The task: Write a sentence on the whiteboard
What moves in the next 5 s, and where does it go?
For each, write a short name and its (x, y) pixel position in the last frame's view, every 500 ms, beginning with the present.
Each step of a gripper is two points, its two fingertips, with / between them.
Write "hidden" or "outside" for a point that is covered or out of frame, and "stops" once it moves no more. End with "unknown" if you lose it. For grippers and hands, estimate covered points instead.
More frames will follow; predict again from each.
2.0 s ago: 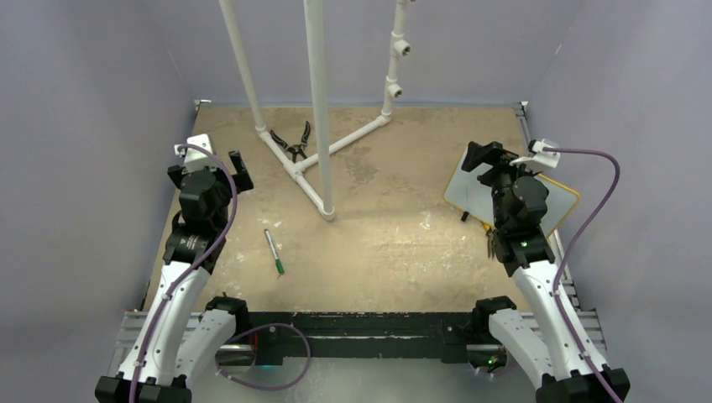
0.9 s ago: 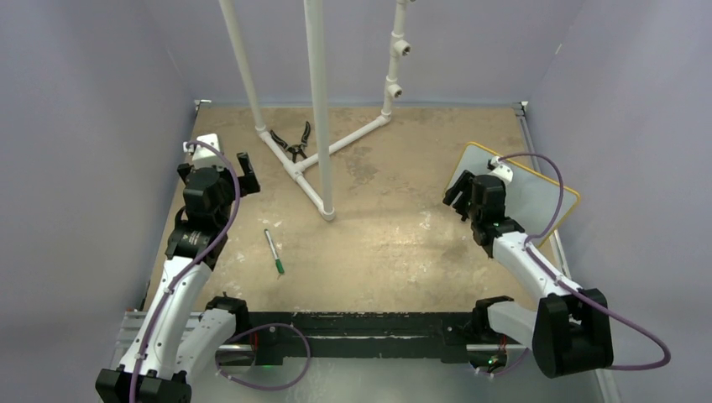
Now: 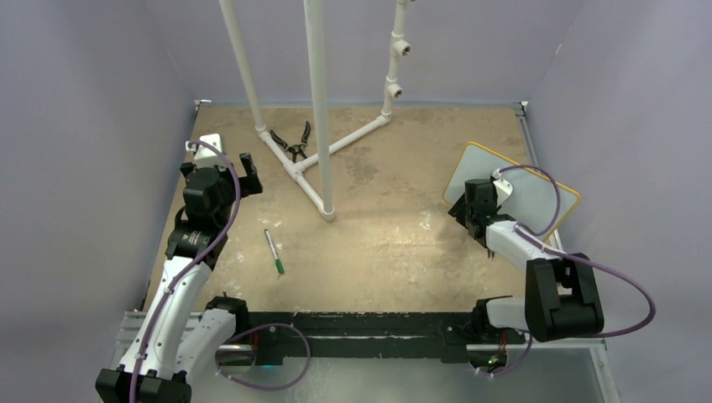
yellow-framed whiteboard: (511, 195) (511, 193) (511, 191) (513, 193) (502, 187) (478, 181) (456, 180) (433, 186) (420, 188) stops
yellow-handled pliers: (491, 237) (491, 237) (491, 237) (491, 237) (491, 237) (478, 231) (459, 227) hidden hidden hidden hidden
robot's left gripper: (216, 173)/(254, 168) (216, 173)/(254, 168) (216, 173)/(254, 168) (216, 173)/(254, 168) (216, 173)/(254, 168) (217, 173)/(255, 168) (217, 173)/(255, 168) (217, 174)/(255, 168) (220, 175)/(257, 169) (239, 213)/(267, 201) (266, 243)/(280, 237)
robot's right gripper: (456, 209)/(469, 218) (460, 211)/(469, 218) (462, 212)/(467, 215) (463, 208)/(466, 210) (453, 208)/(456, 210) (433, 208)/(436, 209) (416, 210)/(419, 210) (396, 217)/(399, 217) (384, 223)/(387, 223) (368, 217)/(388, 215) (377, 214)/(399, 213)

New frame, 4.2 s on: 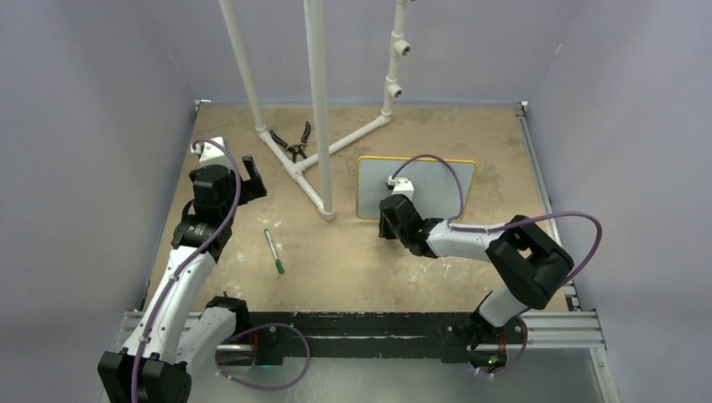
white marker pen: (274, 252) (275, 251) (277, 251) (278, 250) (309, 258) (341, 266) (353, 260) (357, 252) (359, 246) (361, 240) (364, 236)
green marker cap: (279, 267) (280, 266) (281, 266) (283, 265) (308, 274) (334, 283) (346, 279) (350, 273) (352, 266) (353, 262) (354, 257)
robot's left gripper: (225, 184)/(259, 176) (254, 231)/(273, 222) (270, 246)/(278, 242) (275, 243)/(276, 242) (309, 235)/(310, 235) (348, 257)/(348, 258) (355, 251)/(356, 252) (356, 245)/(360, 250) (355, 255)/(361, 264) (363, 267)/(365, 270) (363, 263)/(365, 266)
robot's right gripper: (379, 224)/(387, 223) (371, 214)/(393, 212) (379, 213)/(401, 212) (378, 219)/(399, 215) (356, 230)/(371, 223) (350, 234)/(357, 227) (352, 238)/(356, 234) (353, 239)/(353, 239) (358, 232)/(358, 232) (357, 227)/(358, 227) (361, 223)/(361, 223)

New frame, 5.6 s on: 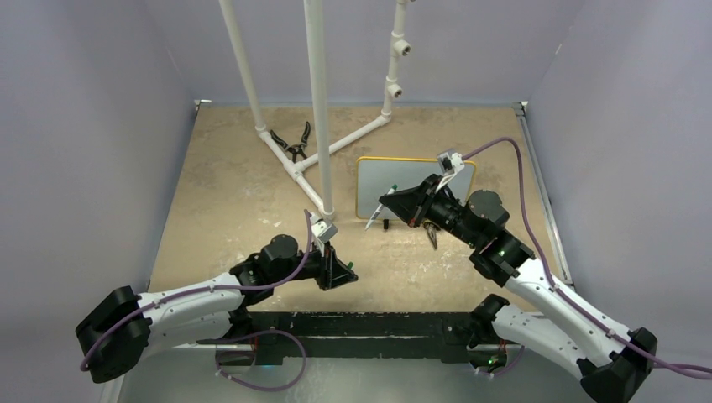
white marker pen: (380, 207) (384, 210) (387, 213) (384, 219) (379, 224) (375, 239) (374, 257) (380, 262) (387, 253) (409, 214) (434, 193)
robot's left gripper: (355, 274)/(357, 276) (338, 280)/(341, 281) (327, 268)/(342, 274) (351, 240)/(365, 252) (375, 235)/(382, 243) (372, 252)/(373, 254) (368, 275)/(368, 277) (370, 278)/(370, 280) (371, 266)/(373, 278) (369, 202)/(382, 219) (395, 162)/(407, 176)
robot's right gripper: (383, 196)/(383, 196) (391, 191)/(391, 191) (391, 203)/(391, 203) (382, 210)/(382, 210) (377, 218)/(377, 217) (372, 233)/(384, 218) (371, 257)/(375, 247) (371, 263)/(372, 259) (374, 258)/(374, 256) (408, 206)/(410, 205) (438, 188)/(440, 188)

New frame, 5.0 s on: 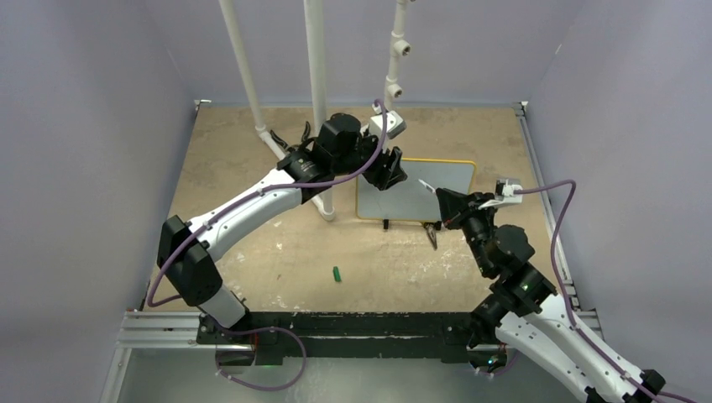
yellow-framed whiteboard: (415, 189) (415, 189) (415, 189) (415, 189) (413, 194) (417, 208) stops
white marker pen: (436, 191) (452, 193) (456, 192) (459, 192) (462, 193) (466, 195) (464, 197) (444, 199) (423, 199) (409, 201) (399, 202)
robot's left gripper: (394, 162)/(406, 176) (369, 219)/(384, 225) (377, 232)/(389, 234) (384, 226)/(393, 227) (387, 227)/(391, 227) (392, 251)/(396, 251) (385, 268)/(407, 268) (368, 224)/(393, 231) (356, 196)/(373, 210) (357, 195)/(367, 205) (360, 198)/(365, 204)
robot's right gripper: (439, 188)/(441, 188) (455, 189)/(456, 189) (462, 188)/(464, 189) (465, 189)/(466, 189) (467, 191)/(469, 191) (474, 193)/(475, 194) (473, 195)/(474, 195) (449, 196)/(451, 196) (424, 198)/(426, 197) (410, 196)/(412, 195) (398, 197)/(400, 196)

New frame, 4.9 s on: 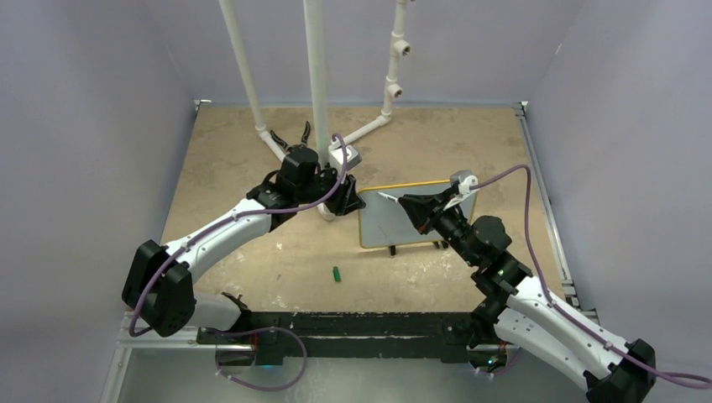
white marker pen: (399, 201) (393, 203) (391, 204) (391, 205) (391, 206) (389, 203) (389, 202) (393, 201) (397, 204) (393, 208) (388, 213)
robot's right gripper: (400, 197)/(402, 196) (393, 198)/(394, 197) (388, 200)/(390, 199) (390, 201)/(392, 200) (390, 204)/(392, 203) (390, 199)/(392, 198) (390, 197)/(391, 197) (393, 197)/(394, 196) (397, 198)/(399, 197) (393, 203)/(395, 203) (386, 209)/(387, 208)

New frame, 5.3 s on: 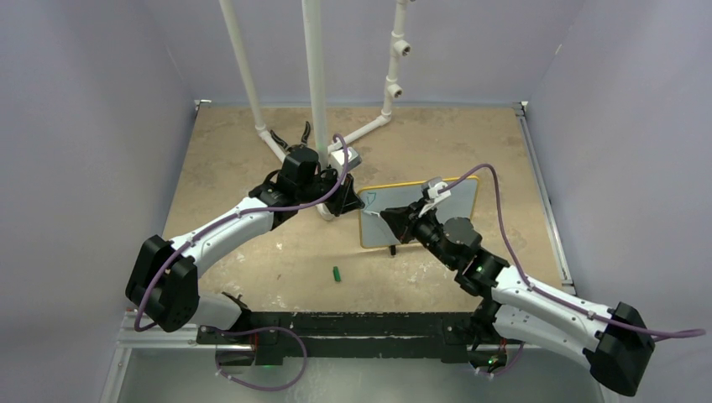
white marker pen: (385, 216) (395, 211) (399, 208) (399, 207) (399, 209) (400, 211) (400, 213) (402, 211) (404, 211) stops
robot's right gripper: (383, 210)/(385, 209) (395, 207)/(397, 206) (399, 205)/(401, 204) (398, 202)/(399, 202) (402, 203)/(403, 202) (398, 207)/(400, 207) (400, 207)/(402, 207) (403, 206)/(405, 205) (405, 206)/(407, 205) stops

